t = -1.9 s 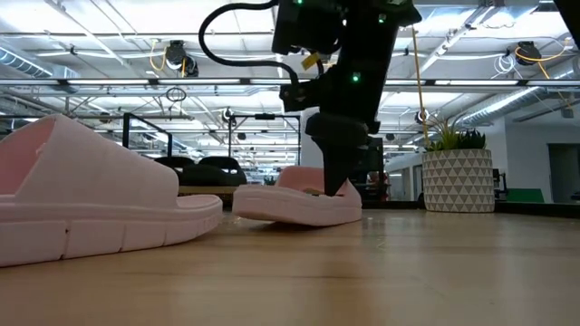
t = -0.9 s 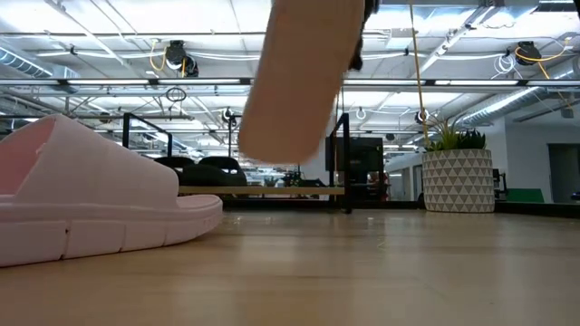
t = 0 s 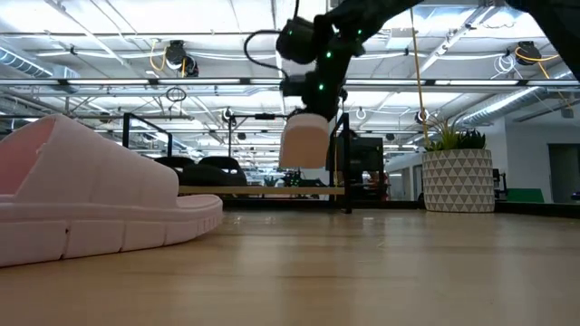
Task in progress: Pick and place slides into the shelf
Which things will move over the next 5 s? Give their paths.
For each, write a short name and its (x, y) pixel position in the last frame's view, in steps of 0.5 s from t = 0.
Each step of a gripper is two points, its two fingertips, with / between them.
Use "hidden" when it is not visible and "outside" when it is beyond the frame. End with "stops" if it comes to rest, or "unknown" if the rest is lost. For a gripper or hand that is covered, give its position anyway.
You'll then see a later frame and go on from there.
pink slide sandal: (304, 142) (310, 153) (314, 165) (314, 165) (313, 167) (314, 172) stops
robot's right gripper: (312, 139)/(312, 139) (315, 147)/(315, 147) (321, 158)/(321, 157) (321, 155)/(321, 155) (318, 160)/(319, 158) (317, 163)/(320, 157) (317, 165)/(321, 155) (313, 165)/(316, 152) (299, 158)/(302, 144) (286, 155)/(288, 143) (295, 155)/(293, 144)

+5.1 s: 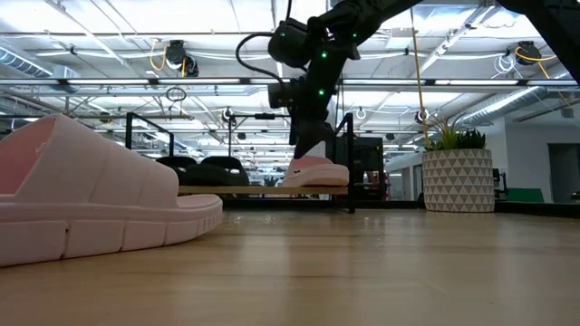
robot's right gripper: (297, 157)/(294, 145) (304, 155)/(295, 142) (304, 174)/(293, 161) (297, 169)/(293, 163) (296, 161)/(295, 161) (299, 159)/(299, 159) (304, 162)/(304, 162) stops

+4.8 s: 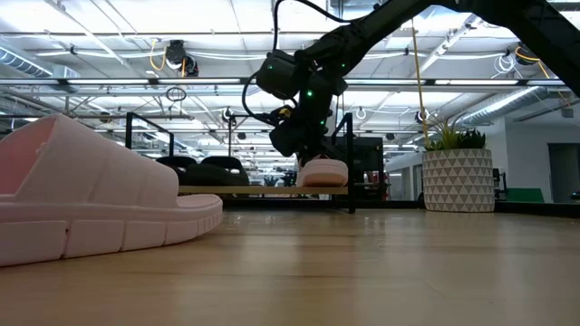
robot's right gripper: (305, 165)/(303, 163) (306, 163)/(304, 162) (304, 158)/(303, 157) (308, 161)/(303, 157) (309, 162)/(303, 157) (309, 162)/(303, 157) (310, 161)/(304, 156) (308, 160)/(302, 155) (307, 158)/(300, 153) (304, 149)/(298, 144) (293, 143)/(287, 138)

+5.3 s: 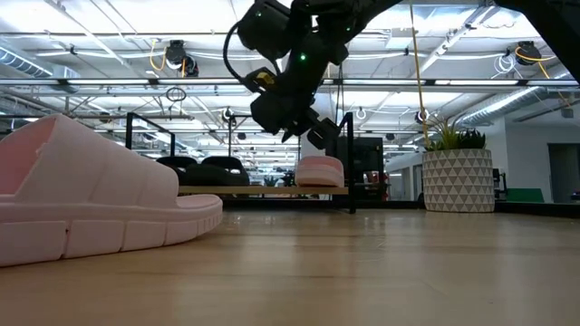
robot's left gripper: outside outside outside outside outside (304, 77)/(318, 65) (288, 140)/(305, 133) (277, 153)/(295, 146) (279, 155)/(298, 146) (285, 170)/(305, 161) (291, 166)/(310, 156)
robot's right gripper: (285, 140)/(279, 134) (269, 103)/(263, 94) (308, 66)/(306, 55) outside outside outside outside stops

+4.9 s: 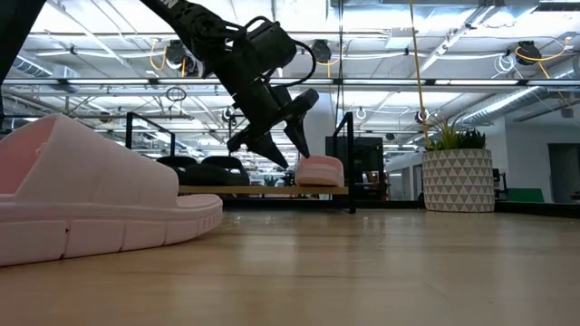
pink slide sandal: (87, 197) (87, 197) (87, 197) (87, 197) (87, 197) (87, 197) (87, 197) (87, 197) (87, 197) (91, 198) (100, 198)
robot's left gripper: (288, 167)/(308, 158) (297, 178)/(317, 168) (306, 173)/(326, 160) (302, 176)/(321, 165) (300, 165)/(319, 154) (271, 146)/(289, 137) (133, 54)/(133, 19) outside (31, 125)/outside (63, 125)/outside (68, 147)/outside

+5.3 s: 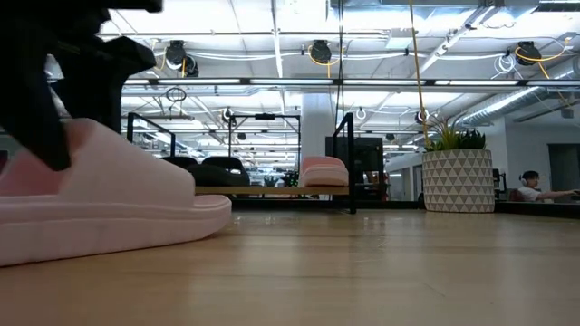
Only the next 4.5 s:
pink slide sandal: (105, 198) (172, 157) (239, 116) (278, 104) (276, 136) (275, 157) (275, 161) (276, 160) (275, 162) (277, 168)
robot's left gripper: (112, 161)/(63, 169) (130, 132)/(129, 132) (255, 36)/(255, 36) (275, 113)/(275, 113) (273, 145)/(273, 145) (270, 147)/(270, 147) (271, 151)/(271, 151) (272, 152)/(272, 152) (271, 152)/(271, 152) (275, 163)/(275, 163)

